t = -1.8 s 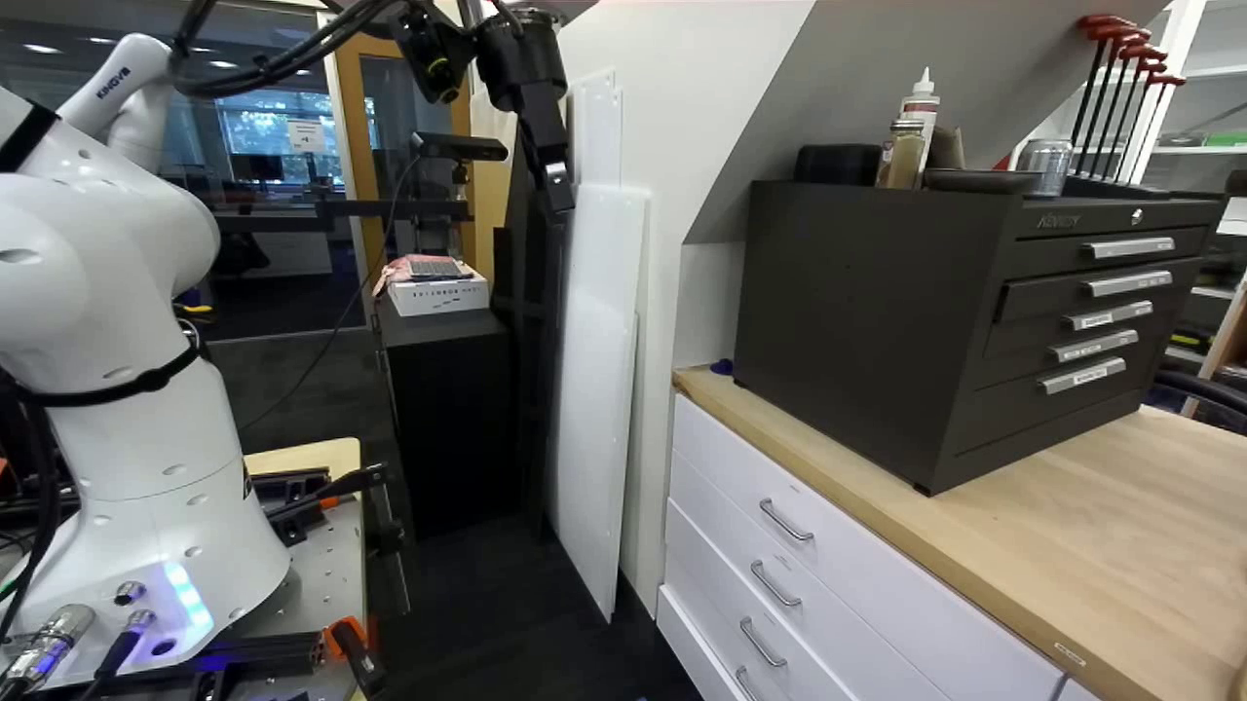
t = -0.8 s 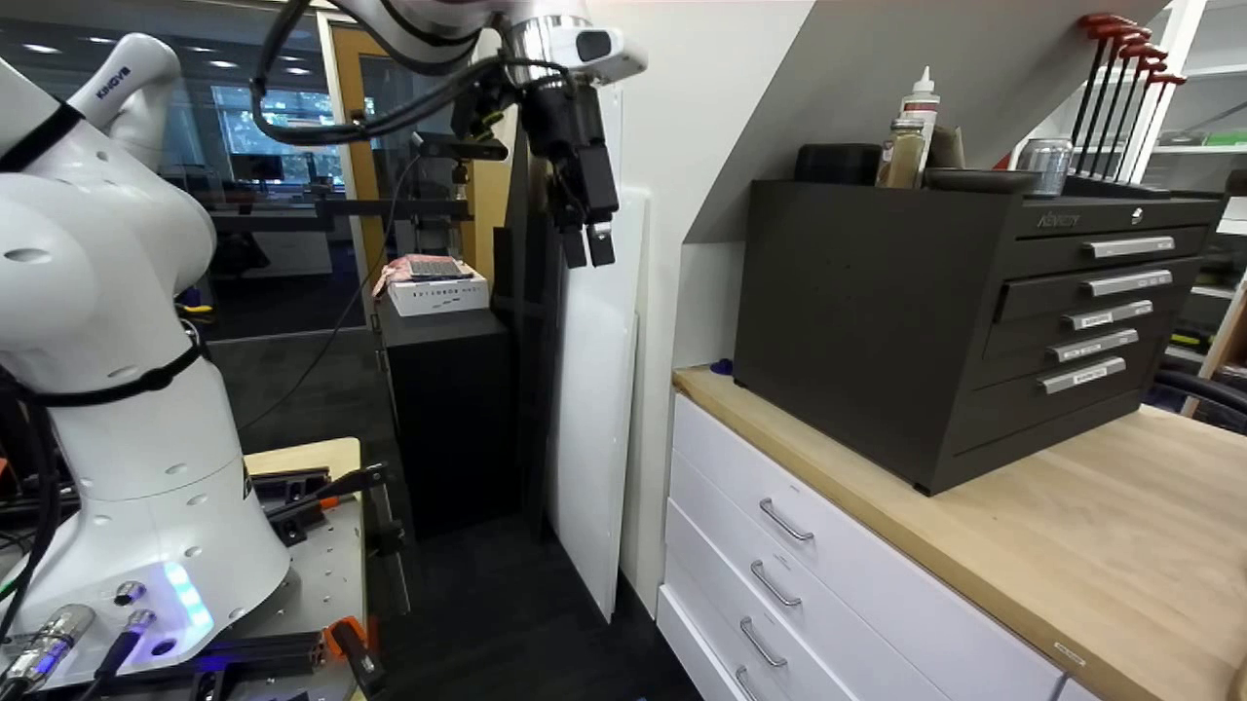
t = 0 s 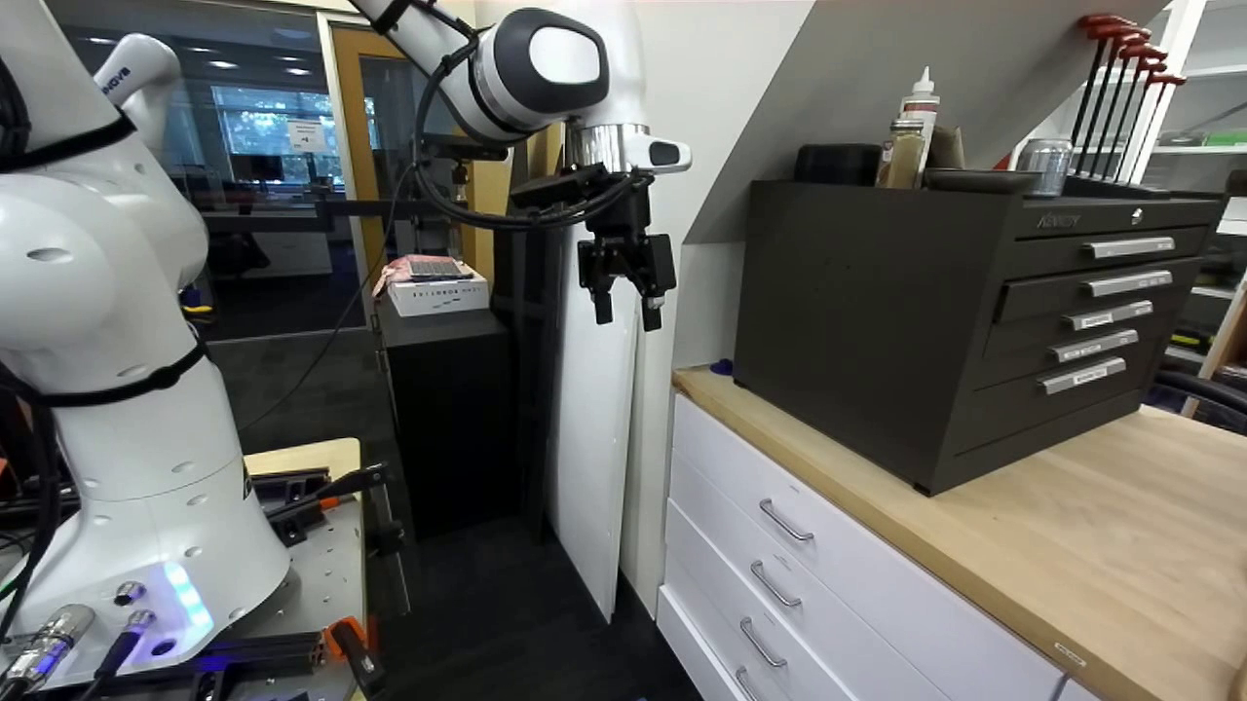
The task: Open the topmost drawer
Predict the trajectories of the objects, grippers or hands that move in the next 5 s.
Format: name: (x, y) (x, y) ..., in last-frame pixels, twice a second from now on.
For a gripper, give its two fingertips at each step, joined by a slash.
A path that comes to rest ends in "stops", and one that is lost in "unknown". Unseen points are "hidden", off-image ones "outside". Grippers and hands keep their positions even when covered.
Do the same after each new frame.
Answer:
gripper: (654, 327)/(609, 322) (655, 344)/(607, 339) (701, 386)/(639, 385) (721, 385)/(659, 396) (722, 373)/(663, 390) (726, 381)/(669, 403) (723, 394)/(673, 423) (725, 404)/(681, 437) (737, 430)/(696, 463) (746, 455)/(705, 488) (750, 454)/(711, 487)

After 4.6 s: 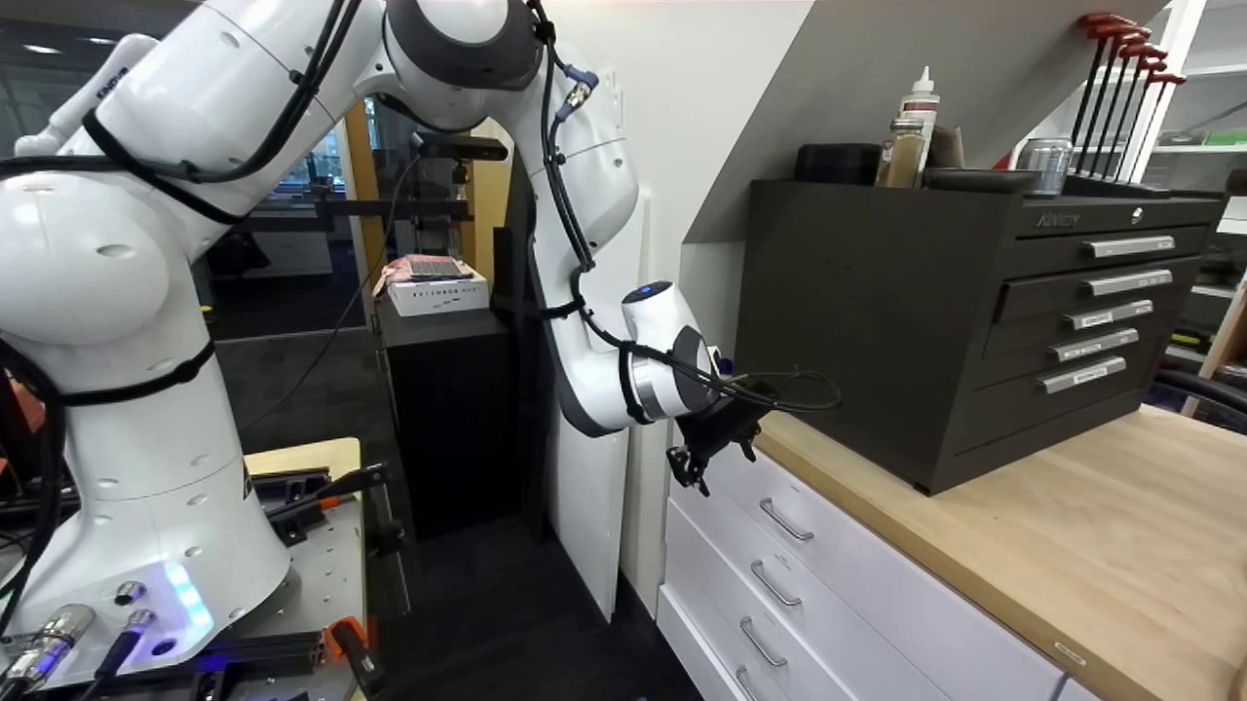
gripper: (747, 458)/(707, 490) (750, 455)/(710, 488) (756, 487)/(714, 519) (756, 504)/(715, 536) (768, 500)/(728, 533) (770, 499)/(731, 530) (776, 500)/(737, 529) (784, 503)/(744, 531) (780, 508)/(740, 537) (766, 525)/(728, 554) (771, 523)/(734, 553)

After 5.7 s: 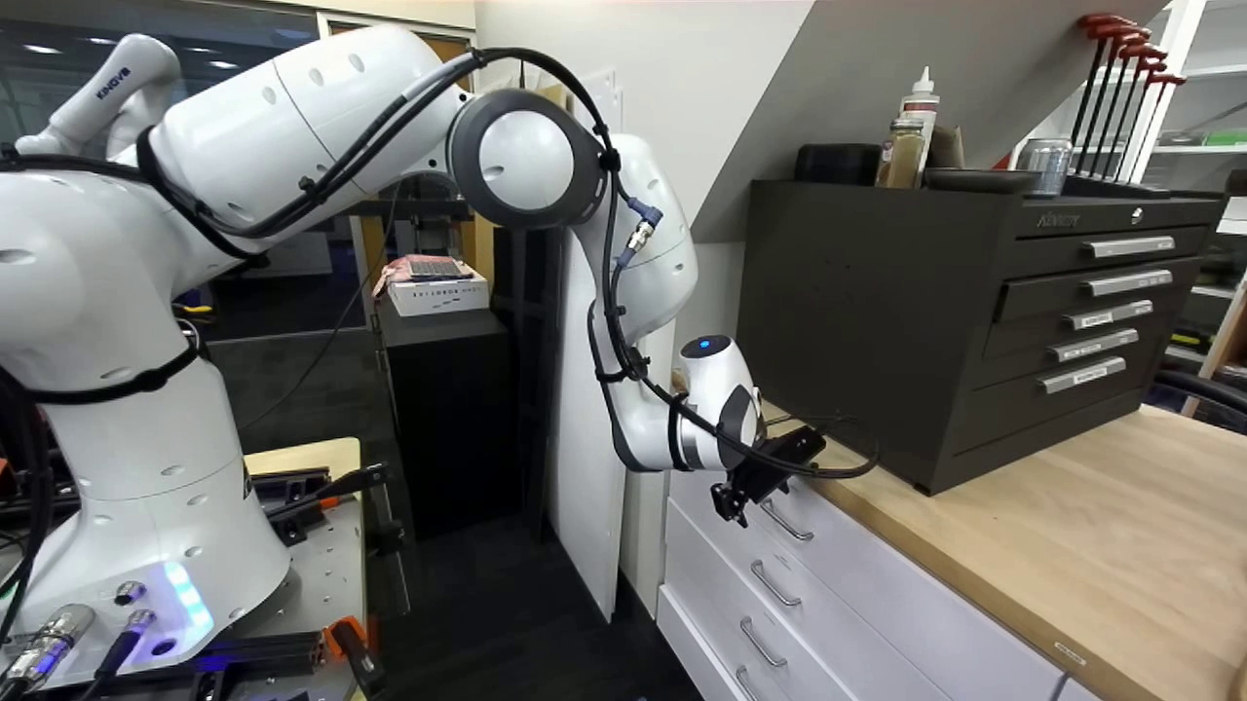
white drawer with metal handle: (803, 528) (803, 528) (803, 528) (803, 528) (803, 528) (803, 528) (803, 528) (801, 531) (796, 537) (782, 549) (776, 554)
gripper: (781, 491)/(745, 523) (773, 506)/(734, 535) (775, 509)/(738, 539) (776, 515)/(741, 547) (779, 520)/(758, 541) (778, 519)/(774, 524) (778, 519)/(774, 523) (773, 520)/(769, 525) (764, 523)/(761, 527) (732, 535)/(728, 539) (708, 542)/(700, 551)

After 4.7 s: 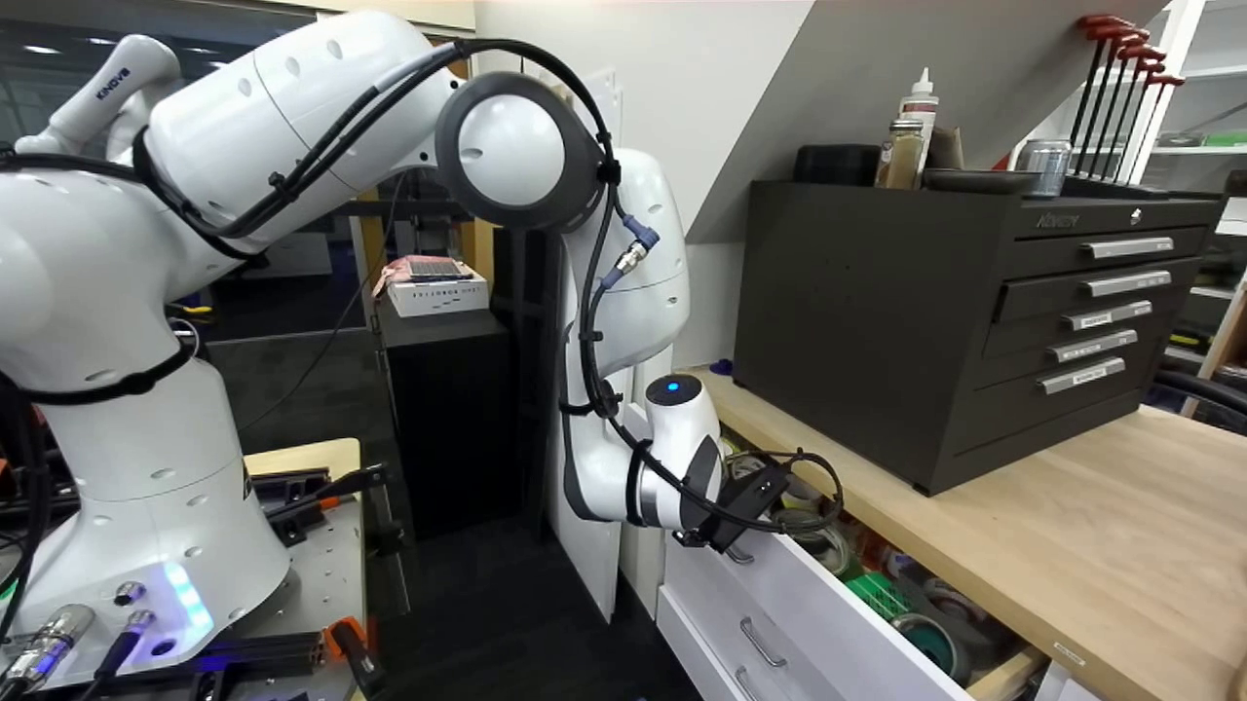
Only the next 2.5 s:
gripper: (719, 539)/(714, 543) (705, 534)/(691, 550) (706, 468)/(677, 501) (706, 447)/(661, 469) (766, 440)/(710, 450) unknown

